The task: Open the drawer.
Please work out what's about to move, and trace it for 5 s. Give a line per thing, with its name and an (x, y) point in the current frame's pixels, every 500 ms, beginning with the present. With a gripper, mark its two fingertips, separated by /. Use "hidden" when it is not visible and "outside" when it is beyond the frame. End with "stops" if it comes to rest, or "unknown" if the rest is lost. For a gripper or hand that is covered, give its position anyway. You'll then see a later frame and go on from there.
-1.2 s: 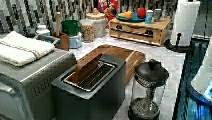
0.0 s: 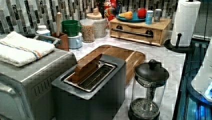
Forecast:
wooden drawer with black handle: (138, 31) (138, 31) (138, 31) (138, 31) (138, 31) (138, 31) (138, 31) (138, 31) (138, 31) (136, 33) (134, 35)
black robot gripper: (103, 15)/(118, 12) (113, 22)/(124, 17) (119, 24)/(128, 19) (120, 27)/(128, 21) (122, 29)/(128, 24) (123, 32)/(128, 26) (124, 33)/(129, 27) (126, 37)/(131, 30) (128, 41)/(133, 33) (124, 43)/(131, 36) (116, 46)/(125, 39)

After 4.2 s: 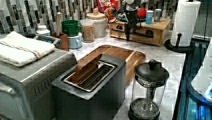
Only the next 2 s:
wooden drawer with black handle: (138, 31) (135, 33) (133, 36) (131, 38) (129, 40)
black robot gripper: (128, 41)/(134, 34) (121, 45)/(128, 37) (114, 48)/(122, 40) (107, 50)/(117, 43) (104, 53)/(115, 44)

